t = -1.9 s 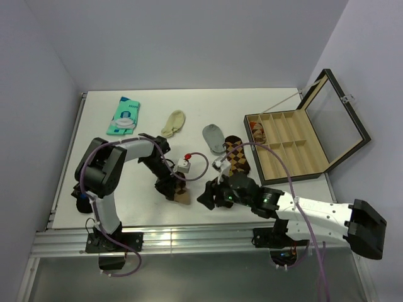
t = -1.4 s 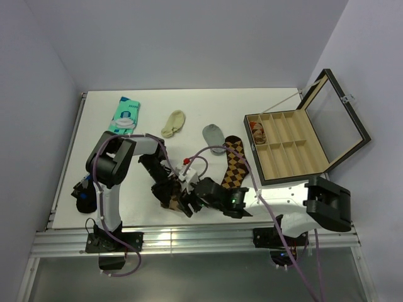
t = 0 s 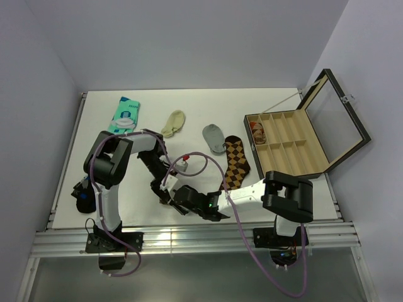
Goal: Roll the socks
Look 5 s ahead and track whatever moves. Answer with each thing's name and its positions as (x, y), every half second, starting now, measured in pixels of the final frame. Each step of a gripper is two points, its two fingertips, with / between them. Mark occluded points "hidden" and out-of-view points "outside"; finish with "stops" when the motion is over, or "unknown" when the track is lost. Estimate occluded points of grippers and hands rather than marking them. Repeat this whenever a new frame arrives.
robot's left gripper: (170, 199)/(168, 202) (168, 193)/(166, 198) (165, 176)/(166, 183) (164, 172)/(166, 180) (165, 183)/(166, 187) (173, 187)/(173, 187) (178, 182)/(178, 182) (175, 170)/(179, 177) (154, 145)/(163, 155) (145, 156)/(152, 174) (163, 185)/(162, 207)

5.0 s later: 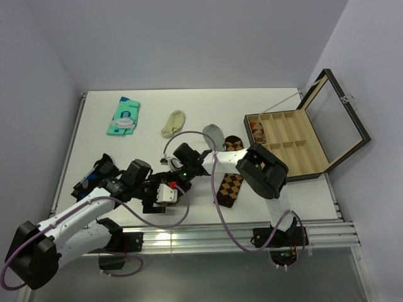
rolled brown argyle sock: (166, 192) (169, 192) (174, 192) (177, 190) (175, 191) (171, 194) (170, 195) (169, 195) (169, 195) hidden (167, 193)
robot's left gripper: (164, 185)/(162, 207) (167, 187)/(166, 205) (170, 197)/(170, 197) (173, 194)/(173, 194) (174, 191)/(174, 191) (174, 195)/(174, 196) (172, 199)/(172, 199) (172, 199)/(172, 200) (170, 200)/(170, 201) (170, 189)/(171, 193) (161, 166)/(163, 172)
robot's right gripper: (171, 203)/(173, 201) (171, 203)/(174, 202) (173, 203)/(178, 200) (195, 194)/(206, 191) (197, 190)/(209, 183) (180, 202)/(191, 188) (173, 205)/(183, 189) (171, 208)/(180, 192) (171, 204)/(175, 197) (171, 200)/(176, 193) (171, 199)/(175, 192)

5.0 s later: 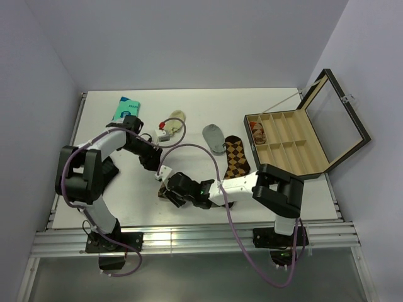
rolled brown argyle sock: (167, 193) (168, 193) (170, 197) (168, 197) (167, 195) (166, 194) (168, 192) (176, 188) (191, 171) (219, 143) hidden
robot's left gripper: (160, 165)/(162, 171) (155, 167)/(157, 178) (154, 170)/(156, 183) (152, 172)/(156, 186) (147, 158)/(151, 172) (159, 178)/(158, 197) (163, 175)/(163, 192) (158, 156)/(160, 173) stops
robot's right gripper: (171, 199)/(175, 192) (172, 199)/(176, 192) (175, 204)/(178, 197) (173, 203)/(176, 197) (171, 202)/(175, 197) (169, 200)/(173, 196) (169, 199)/(173, 195) (179, 194)/(183, 190) (189, 174)/(194, 172) (233, 138)/(239, 138) (276, 126)/(284, 127)

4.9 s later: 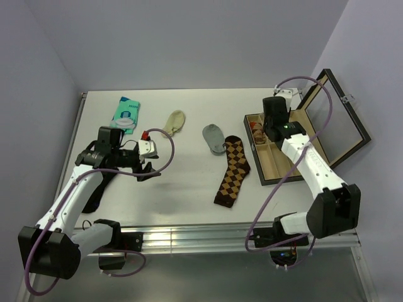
robot's right gripper: (272, 125)/(280, 126) (280, 123)/(287, 123) (272, 127)/(279, 127) (269, 130)/(275, 130) (267, 132)/(274, 133) (266, 133)/(272, 134) (265, 132)/(272, 135) (264, 131)/(273, 135) (264, 131)/(273, 134) (265, 131)/(272, 134) (266, 134)/(270, 135)

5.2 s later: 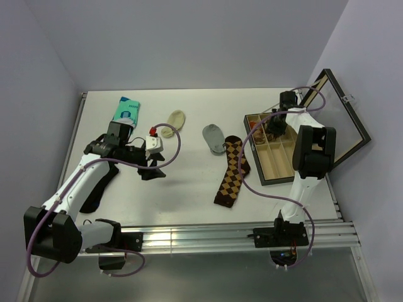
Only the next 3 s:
robot's left gripper: (164, 160)/(166, 175) (165, 161)/(166, 176) (166, 161)/(167, 176) (166, 162)/(168, 177) (166, 162)/(168, 177) (166, 160)/(168, 175) (162, 152)/(167, 168)
robot's right gripper: (266, 134)/(270, 135) (265, 132)/(274, 135) (266, 126)/(276, 130) (271, 129)/(273, 130) (269, 133)/(273, 134) (271, 116)/(283, 122) (271, 127)/(290, 133)

